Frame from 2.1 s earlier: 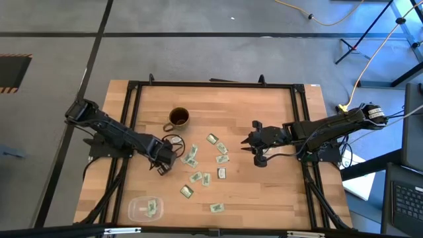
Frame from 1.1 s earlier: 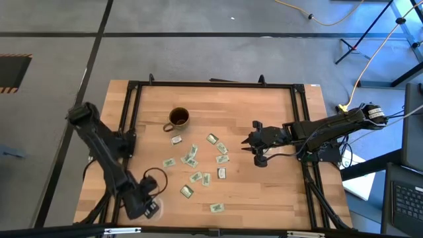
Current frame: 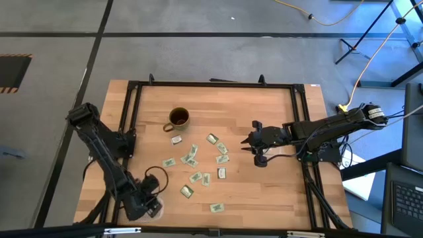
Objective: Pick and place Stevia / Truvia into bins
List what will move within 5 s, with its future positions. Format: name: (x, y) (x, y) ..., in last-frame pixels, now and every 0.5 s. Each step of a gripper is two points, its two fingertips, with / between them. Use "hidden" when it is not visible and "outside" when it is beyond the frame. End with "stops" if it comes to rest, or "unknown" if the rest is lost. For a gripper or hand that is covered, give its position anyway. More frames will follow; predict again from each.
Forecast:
robot's left gripper: (156, 200)/(158, 203) (166, 166)/(168, 169) (168, 161)/(171, 164) (166, 162)/(169, 166) (166, 164)/(168, 166) (167, 165)/(167, 165) (170, 177)/(171, 177) (157, 208)/(157, 209) (151, 216)/(151, 216) (150, 215)/(152, 217) (162, 196)/(164, 198)
robot's right gripper: (242, 149)/(241, 144) (242, 149)/(241, 144) (242, 149)/(242, 144) (242, 149)/(242, 144) (242, 149)/(242, 144) (242, 149)/(242, 144) (242, 149)/(242, 144) (242, 149)/(242, 144) (241, 149)/(241, 144) (241, 151)/(241, 145) (235, 167)/(233, 161)

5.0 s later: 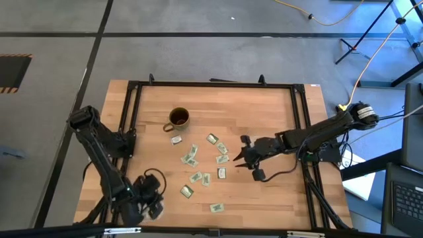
dark-edged sweetener packet: (221, 173) (221, 173) hidden hidden hidden hidden hidden hidden hidden (270, 149) (270, 149)
robot's left gripper: (162, 196)/(164, 198) (165, 169)/(167, 171) (166, 165)/(167, 167) (166, 165)/(167, 167) (166, 165)/(167, 167) (166, 165)/(167, 167) (166, 165)/(168, 167) (166, 165)/(168, 167) (166, 165)/(168, 167) (167, 164)/(168, 166) (185, 167)/(186, 170)
robot's right gripper: (235, 167)/(233, 161) (227, 172)/(226, 167) (224, 179)/(222, 174) (225, 176)/(224, 174) (230, 173)/(229, 171) (254, 157)/(254, 156) (264, 149)/(265, 148) (266, 151)/(266, 150) (265, 152)/(266, 148) (241, 152)/(241, 147) (241, 155)/(240, 150)

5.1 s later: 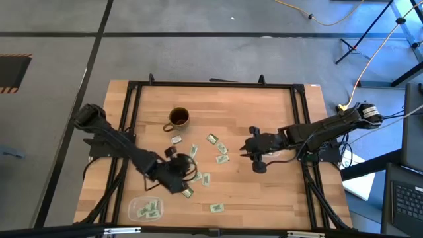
robot's left gripper: (189, 166)/(190, 169) (196, 174)/(196, 177) (194, 177)/(194, 180) (194, 179)/(194, 179) (193, 179)/(193, 180) (193, 179)/(193, 181) (192, 181)/(192, 181) (187, 187)/(187, 187) (164, 210)/(164, 210) (149, 211)/(149, 211) (150, 210)/(152, 211)

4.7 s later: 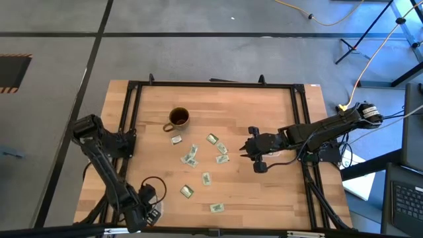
dark-edged green sweetener packet: (187, 191) (187, 191) (187, 191) (187, 191) (187, 191) hidden hidden hidden (213, 183) (228, 178) (231, 178)
robot's left gripper: (149, 211)/(149, 211) (152, 211)/(154, 213) (162, 206)/(163, 208) (188, 189)/(188, 192) (189, 189)/(188, 192) (187, 191)/(187, 193) (186, 192)/(186, 193) (193, 193)/(193, 193) (213, 181)/(213, 182) (231, 180)/(231, 180) (232, 178)/(232, 178)
robot's right gripper: (241, 156)/(240, 151) (241, 156)/(240, 151) (240, 156)/(240, 151) (240, 156)/(240, 151) (240, 158)/(239, 153) (238, 159)/(237, 154) (238, 159)/(237, 154) (235, 161)/(234, 156) (234, 176)/(231, 171) (235, 179)/(232, 175) (234, 179)/(231, 175)

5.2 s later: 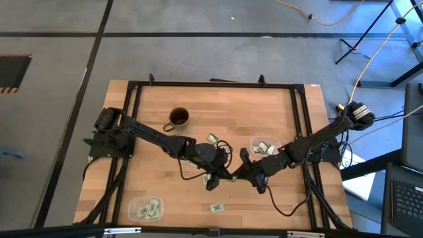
robot's left gripper: (232, 177)/(232, 178) (232, 177)/(232, 178) (223, 175)/(223, 178) (210, 168)/(210, 171) (210, 168)/(210, 171) (209, 170)/(209, 173) (208, 174)/(208, 177) (207, 176)/(207, 179) (204, 180)/(204, 183) (205, 184)/(204, 187) (206, 183)/(205, 186)
robot's right gripper: (234, 178)/(232, 176) (233, 177)/(233, 177) (235, 177)/(235, 177) (247, 163)/(247, 163) (264, 143)/(264, 143) (266, 143)/(266, 143) (265, 145)/(266, 142) (259, 146)/(260, 142) (257, 146)/(258, 142) stops

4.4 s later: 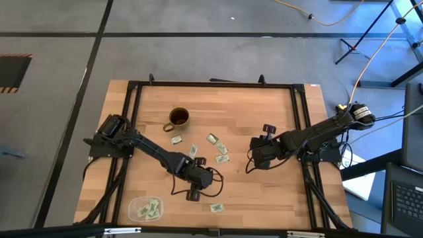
robot's left gripper: (205, 182)/(205, 185) (206, 182)/(205, 186) (205, 184)/(205, 185) (203, 183)/(203, 183) (186, 194)/(186, 194) (158, 208)/(158, 208) (153, 212)/(153, 212) (152, 211)/(155, 214) (179, 182)/(180, 184) (186, 164)/(187, 166) (185, 160)/(186, 164)
robot's right gripper: (256, 146)/(256, 143) (255, 146)/(256, 143) (255, 147)/(255, 143) (255, 147)/(255, 143) (250, 148)/(250, 144) (244, 149)/(244, 145) stops

